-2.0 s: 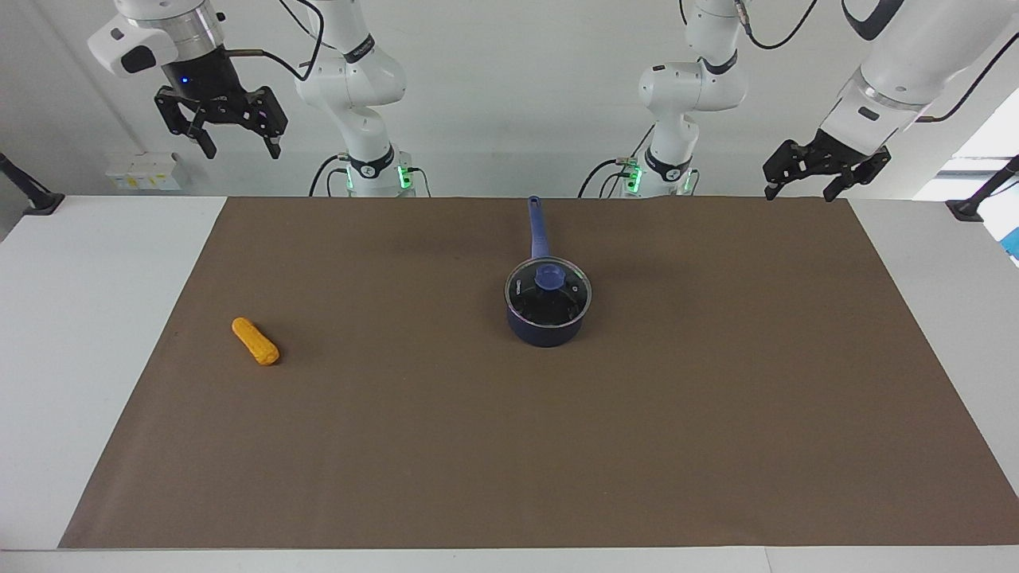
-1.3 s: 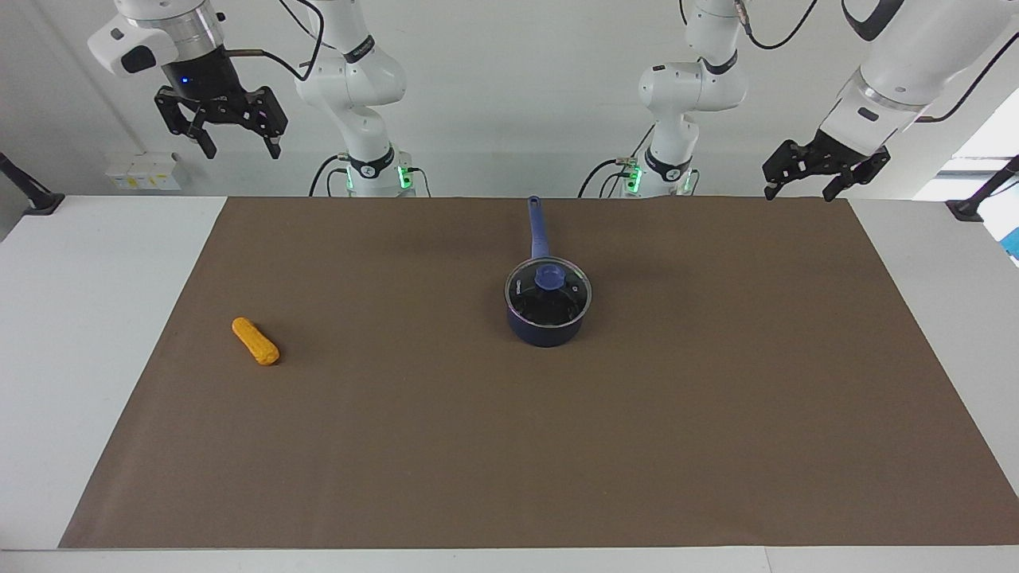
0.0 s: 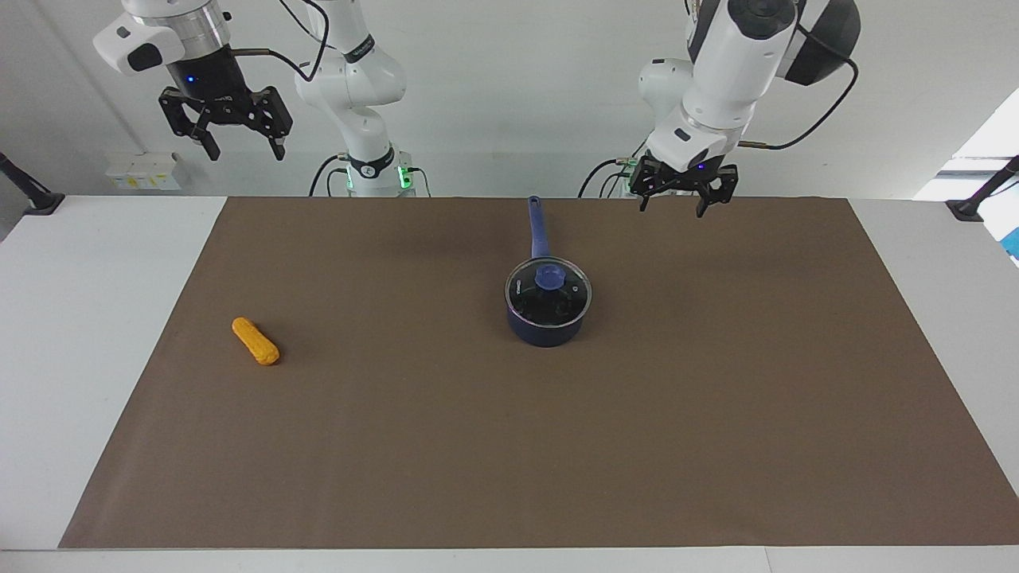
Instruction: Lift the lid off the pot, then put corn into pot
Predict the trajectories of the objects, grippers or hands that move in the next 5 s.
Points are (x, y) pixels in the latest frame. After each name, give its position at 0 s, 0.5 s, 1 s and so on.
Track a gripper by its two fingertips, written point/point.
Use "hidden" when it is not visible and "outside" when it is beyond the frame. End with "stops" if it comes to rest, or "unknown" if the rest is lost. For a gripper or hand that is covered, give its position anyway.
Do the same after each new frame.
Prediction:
glass lid with blue knob: (548, 290) (548, 290) (548, 290) (548, 290) (550, 289) (553, 285) (567, 279) (621, 289) (689, 298) (737, 305) (757, 311)
yellow corn cob: (255, 341) (255, 341) (255, 341) (255, 341) (255, 341) (255, 341) (255, 342) (250, 342) (276, 324) (343, 306) (427, 300)
robot's left gripper: (648, 208)/(701, 213) (581, 236)/(630, 240) (538, 282)/(584, 284) (531, 287)/(575, 289) (534, 286)/(569, 287) (540, 280)/(568, 281) (549, 268)/(578, 268) (604, 278)/(635, 277) (681, 295)/(713, 294) (742, 303)/(772, 303) (770, 311)/(798, 311)
robot's right gripper: (218, 156)/(278, 156) (228, 161)/(288, 160) (245, 246)/(300, 239) (245, 311)/(292, 292) (230, 345)/(271, 319) (235, 354)/(273, 326) (251, 348)/(268, 335) (248, 347)/(263, 339) (256, 327)/(275, 322) (333, 288)/(353, 286) (437, 279)/(456, 280)

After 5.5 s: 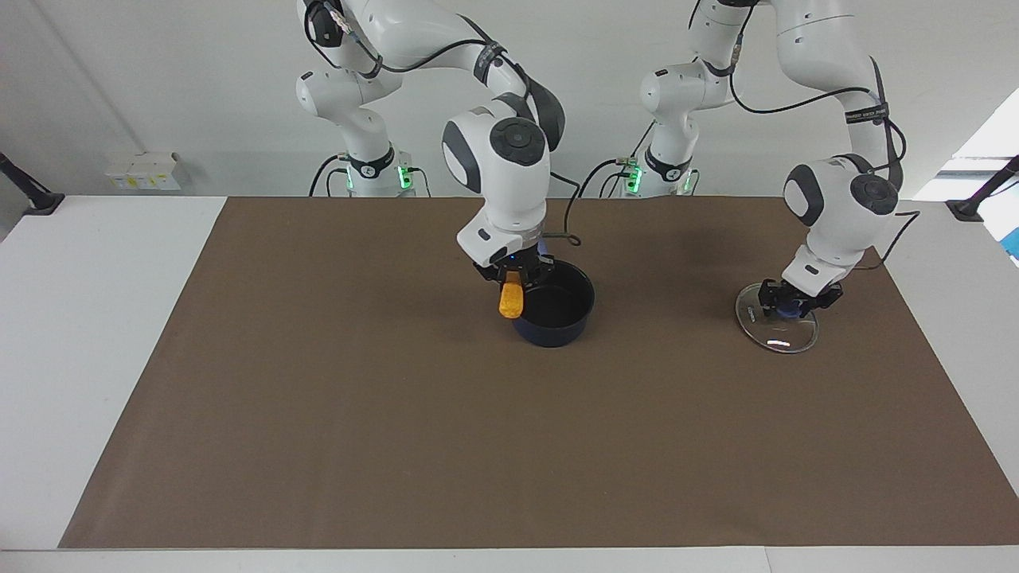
yellow corn cob: (511, 294) (551, 297) (552, 301) stops
robot's left gripper: (770, 315)/(803, 316) (777, 305)/(824, 307) (731, 292)/(779, 296) (750, 250)/(802, 255) (766, 200)/(820, 205) (776, 192)/(831, 195) stops
robot's right gripper: (505, 289)/(523, 291) (542, 294)/(559, 295) (543, 296)/(559, 297) (539, 300)/(555, 300) (544, 300)/(561, 301) (527, 300)/(569, 302) (496, 304)/(543, 307) (392, 279)/(444, 282) (297, 220)/(353, 222) (229, 170)/(287, 170) (210, 171)/(268, 174)

